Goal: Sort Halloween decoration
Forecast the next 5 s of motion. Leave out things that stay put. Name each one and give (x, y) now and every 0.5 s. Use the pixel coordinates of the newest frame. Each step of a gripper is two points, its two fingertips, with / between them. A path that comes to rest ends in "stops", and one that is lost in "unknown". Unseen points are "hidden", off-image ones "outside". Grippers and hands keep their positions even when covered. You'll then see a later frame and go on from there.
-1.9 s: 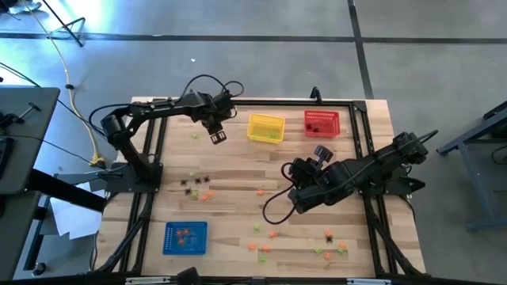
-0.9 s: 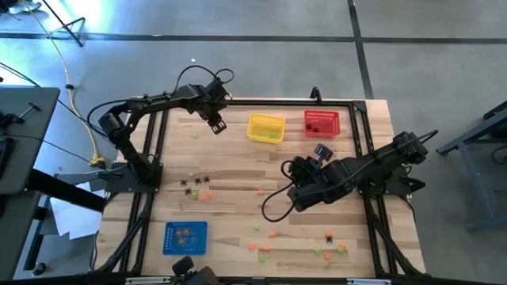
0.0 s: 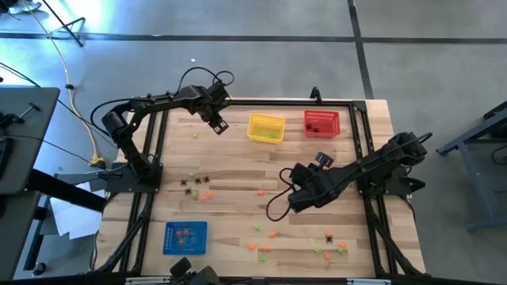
robot's left gripper: (214, 119)/(217, 122) (213, 120)/(216, 122) (215, 123)/(218, 126) (213, 121)/(216, 124) (212, 125)/(214, 127) (212, 123)/(212, 123) (210, 115)/(210, 115) (194, 125)/(194, 125) (191, 134)/(193, 136) stops
robot's right gripper: (303, 174)/(306, 170) (303, 178)/(305, 174) (303, 178)/(305, 174) (301, 180)/(303, 177) (301, 181)/(303, 177) (300, 181)/(302, 177) (299, 182)/(301, 178) (299, 182)/(301, 178) stops

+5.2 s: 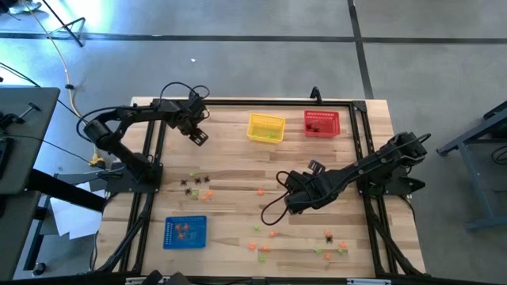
robot's left gripper: (192, 132)/(197, 136) (195, 136)/(197, 138) (195, 138)/(195, 138) (215, 120)/(215, 120) (252, 122)/(252, 122) (256, 126)/(256, 126) (257, 127)/(259, 130) (252, 115)/(254, 120) (184, 120)/(187, 124) stops

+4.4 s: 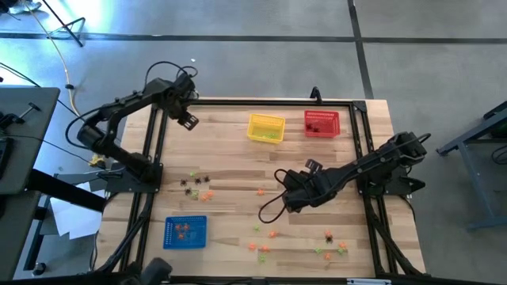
robot's left gripper: (180, 118)/(184, 121) (181, 118)/(185, 120) (181, 114)/(186, 116) (181, 115)/(185, 116) (190, 118)/(195, 118) (191, 111)/(195, 112) (178, 109)/(183, 110) (173, 119)/(176, 121) (172, 119)/(175, 122) (172, 118)/(175, 120) (177, 113)/(181, 115)
robot's right gripper: (294, 184)/(296, 180) (293, 179)/(295, 175) (292, 178)/(294, 174) stops

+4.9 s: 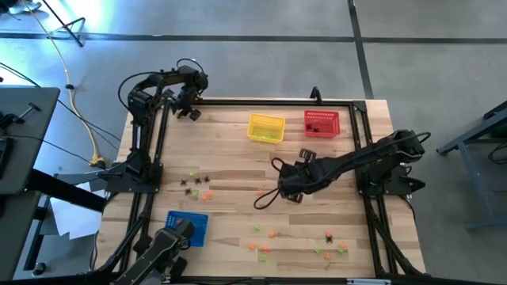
green toy spider: (181, 116) (185, 114) (189, 112) (190, 112) (191, 112) (192, 112) (191, 112) (189, 111) (187, 110) hidden hidden
robot's left gripper: (175, 115)/(178, 117) (183, 112)/(186, 114) (185, 113)/(185, 113) (188, 108)/(188, 108) (187, 105)/(190, 106) (187, 111)/(192, 114) (187, 113)/(192, 115) (185, 108)/(190, 111) (182, 112)/(187, 114) (186, 114)/(188, 115) (188, 110)/(188, 110)

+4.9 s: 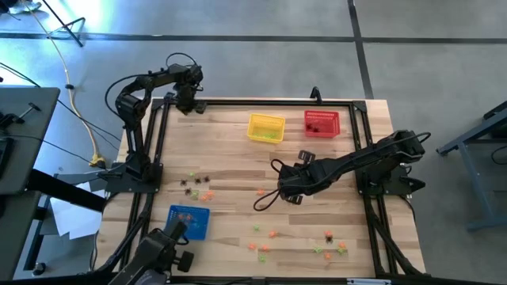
robot's left gripper: (187, 114)/(187, 114) (194, 103)/(194, 103) (237, 121)/(237, 121) (264, 132)/(264, 132) (259, 126)/(260, 127) (256, 135)/(257, 138) (212, 172)/(214, 177) (191, 174)/(194, 177) (191, 178)/(193, 181) (190, 175)/(193, 180) (190, 168)/(194, 174)
robot's right gripper: (291, 177)/(292, 173) (291, 177)/(292, 173) (295, 179)/(296, 175) (297, 184)/(299, 180) (297, 186)/(299, 181) (297, 185)/(299, 181) (288, 187)/(289, 183) (281, 190)/(283, 185) stops

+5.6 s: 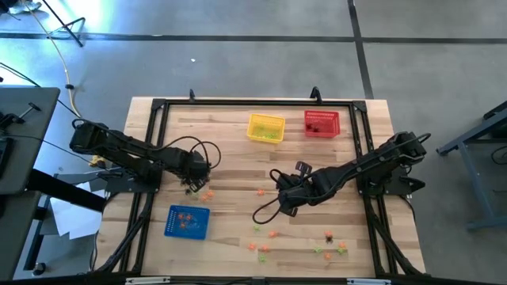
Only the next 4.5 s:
robot's left gripper: (188, 170)/(192, 176) (189, 173)/(191, 176) (203, 167)/(203, 167) (251, 124)/(251, 124) (263, 119)/(263, 119) (265, 127)/(267, 129) (258, 133)/(259, 137) (219, 156)/(221, 162) (203, 187)/(206, 192) (196, 196)/(199, 202)
robot's right gripper: (284, 190)/(286, 185) (284, 190)/(286, 185) (284, 189)/(286, 185) (285, 189)/(287, 185) (289, 190)/(290, 185) (290, 190)/(291, 185) (289, 189)/(291, 185) (275, 191)/(276, 186) (265, 196)/(267, 191) (260, 194)/(263, 186)

